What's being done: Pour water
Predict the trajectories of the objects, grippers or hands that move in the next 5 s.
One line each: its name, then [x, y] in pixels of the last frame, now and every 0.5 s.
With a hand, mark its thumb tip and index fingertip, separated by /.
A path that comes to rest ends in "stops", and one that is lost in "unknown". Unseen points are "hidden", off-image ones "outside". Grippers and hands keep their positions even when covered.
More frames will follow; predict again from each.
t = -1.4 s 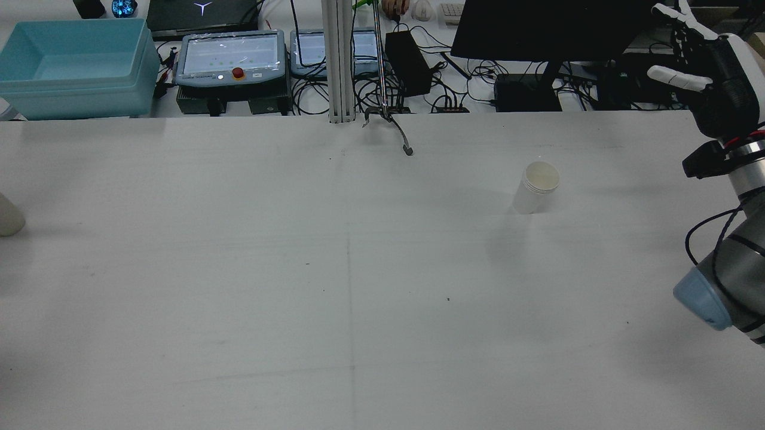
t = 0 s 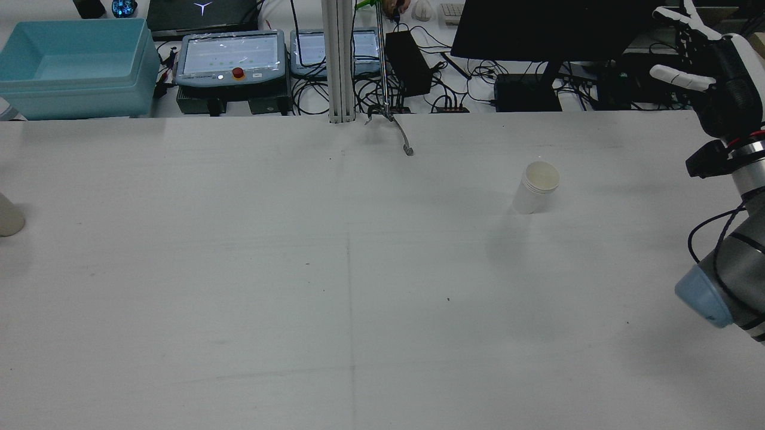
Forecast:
left robot hand: outside outside outside outside outside outside outside [6, 235]/[6, 173] [5, 237]/[10, 178] [0, 236]/[13, 195] [1, 232]/[13, 188]

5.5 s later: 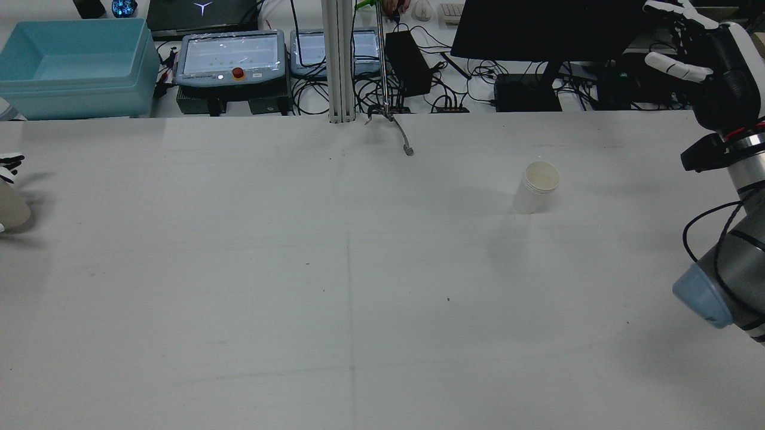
left robot hand: [2, 229]/[13, 182] [1, 233]/[13, 192] [0, 236]/[13, 202] [0, 234]/[6, 193] outside outside outside outside outside outside outside
right robot hand: [647, 57]/[646, 4] [647, 57]/[646, 3] [647, 56]/[646, 2] [647, 55]/[646, 1] [648, 54]/[646, 0] [651, 52]/[649, 0] [653, 54]/[651, 0] [653, 56]/[654, 2] [652, 60]/[654, 6] [638, 79]/[644, 23] [601, 124]/[613, 68]

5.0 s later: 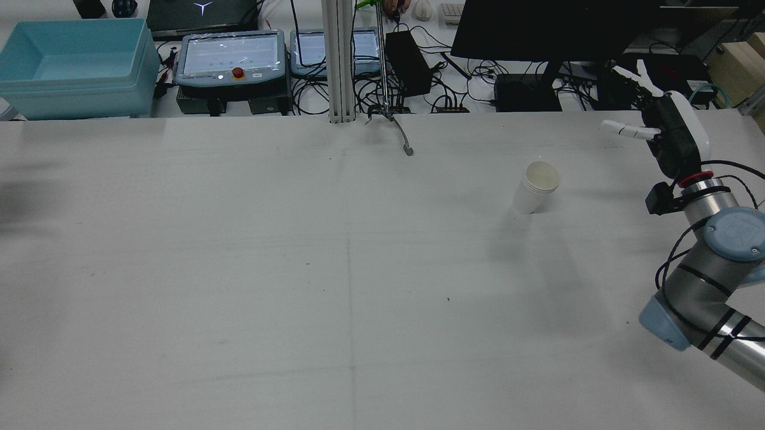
right robot hand: [601, 124]/[613, 68] [584, 154]/[596, 101] [565, 167]/[576, 119] [551, 176]/[561, 128] [538, 186]/[547, 137] [533, 186]/[540, 139] [540, 179]/[544, 137] [547, 180]/[549, 140] [545, 185]/[549, 146] [544, 186]/[549, 150] [545, 186]/[549, 152]

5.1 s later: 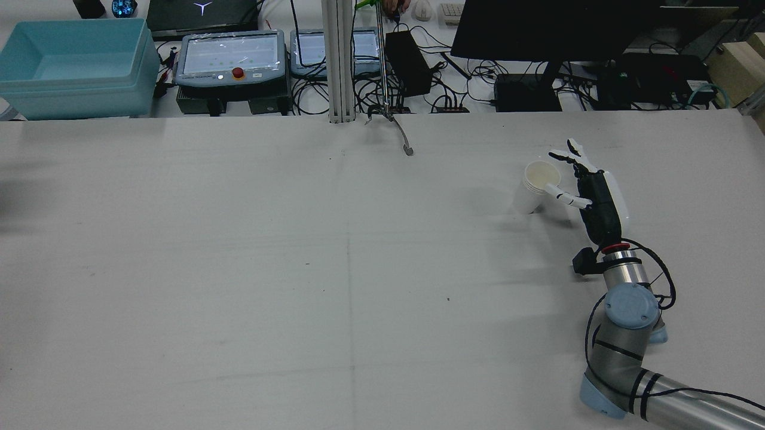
white paper cup stack: [537, 186] [534, 184] [534, 184] [533, 184] [533, 184] [533, 185] [536, 184] [539, 180] [540, 171] stops
right robot hand: [545, 186]/[549, 153] [536, 183]/[540, 152] [531, 186]/[534, 155] [525, 189]/[527, 158] [523, 186]/[521, 165] [522, 184]/[518, 170] [523, 179]/[524, 163] [529, 169]/[533, 150] [534, 157]/[535, 141] [533, 153]/[533, 137] [532, 149]/[531, 132]

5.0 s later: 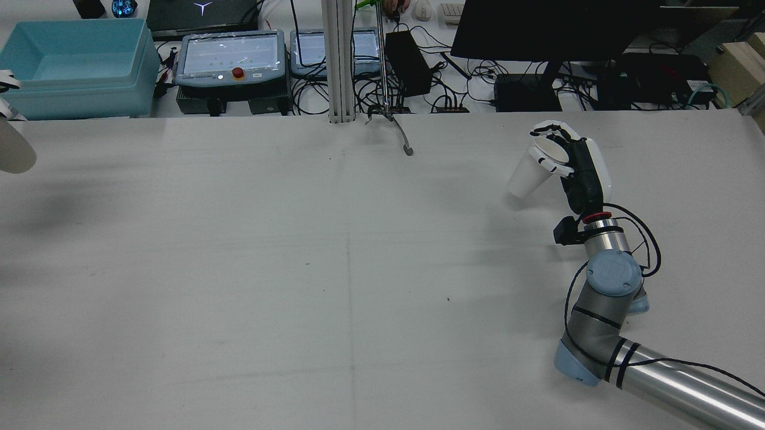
beige cup: [5, 145] [99, 143] [200, 160] [286, 188] [310, 195] [318, 196] [337, 218] [363, 234] [368, 231] [347, 202] [285, 163]
white paper cup stack: [537, 166] [541, 146] [535, 121] [519, 102] [491, 94] [455, 118] [451, 130] [437, 154] [434, 160] [485, 106] [570, 70]
left robot hand: [0, 180]/[12, 117] [93, 185]/[118, 121] [192, 200]/[227, 142] [275, 230]/[315, 175] [297, 238]/[340, 184] [305, 239]/[349, 186] [322, 263]/[370, 209] [346, 279]/[396, 226] [350, 276]/[401, 223] [331, 245]/[380, 191] [275, 204]/[316, 147]
right robot hand: [532, 149]/[531, 133] [529, 130]/[532, 102] [520, 106]/[523, 72] [496, 92]/[497, 53] [458, 99]/[460, 52] [423, 142]/[428, 97] [420, 156]/[426, 113] [403, 181]/[412, 139] [404, 187]/[408, 146] [456, 128]/[461, 67] [535, 71]/[557, 15]

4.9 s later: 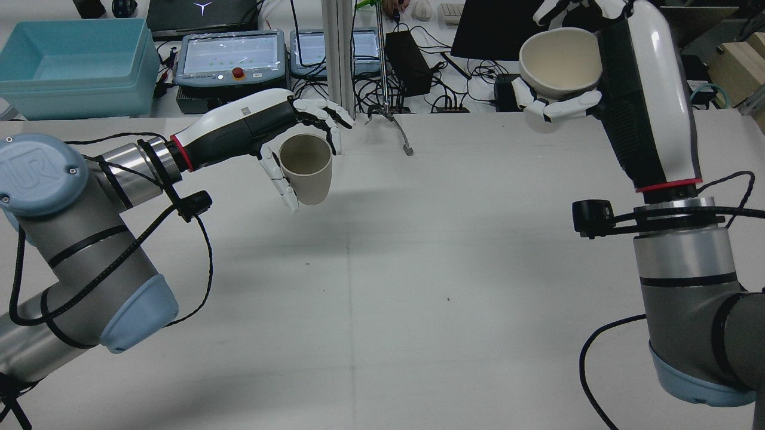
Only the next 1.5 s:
beige cup: [306, 167] [219, 150] [121, 158] [44, 165]
white paper cup stack: [558, 74] [603, 59] [590, 81] [580, 98]
left robot hand: [294, 210]/[337, 153] [216, 187]/[248, 132] [125, 191]/[147, 138] [54, 195]/[67, 143]
right robot hand: [518, 82]/[537, 20] [583, 40]/[614, 2] [580, 64]/[596, 36] [577, 82]/[581, 63]

